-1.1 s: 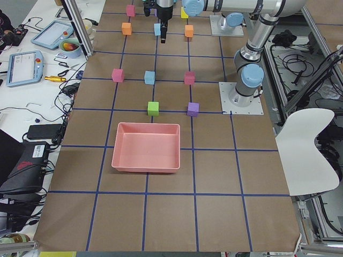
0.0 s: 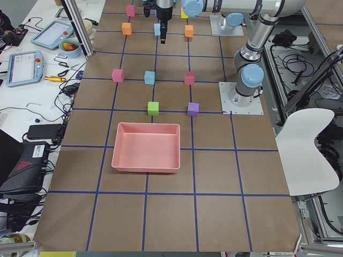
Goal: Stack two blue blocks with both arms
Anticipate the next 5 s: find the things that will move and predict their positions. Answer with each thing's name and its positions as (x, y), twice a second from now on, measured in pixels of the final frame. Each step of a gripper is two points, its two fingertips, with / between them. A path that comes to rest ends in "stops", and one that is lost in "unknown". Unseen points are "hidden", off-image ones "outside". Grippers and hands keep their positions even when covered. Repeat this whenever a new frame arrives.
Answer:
light blue block: (150, 78) (150, 78) (150, 78) (150, 78) (150, 78) (150, 78) (150, 78) (149, 78) (149, 77) (149, 75) (152, 69)
light blue block: (159, 29) (159, 29) (159, 29) hidden hidden hidden (161, 30) (169, 37) hidden (174, 51) (174, 51)
left gripper: (163, 44)/(163, 39) (163, 45)/(163, 40) (163, 47)/(163, 42) (157, 58)/(158, 52) (153, 66)/(154, 61) (149, 75)/(150, 69) (147, 80)/(148, 74) (148, 81)/(148, 75) (148, 79)/(148, 75) (147, 76)/(148, 72) (150, 70)/(151, 66)
right gripper: outside outside outside (159, 31)/(159, 26) (159, 30)/(159, 25) (160, 29)/(159, 25) (163, 32)/(162, 27) (169, 39)/(169, 35) (171, 47)/(171, 43) (173, 52)/(173, 48) outside

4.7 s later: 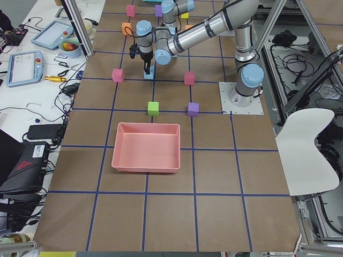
light blue block: (149, 73) (154, 65) (158, 58) (163, 50) (169, 46) (172, 44) stops
left gripper: (147, 74)/(148, 70) (152, 66)/(153, 62) (158, 59)/(158, 55) (163, 51)/(163, 47) (169, 47)/(169, 43) (171, 45)/(171, 41) (171, 45)/(171, 40) (171, 45)/(171, 40) (170, 44)/(170, 39) (164, 43)/(164, 38) (158, 41)/(159, 36)

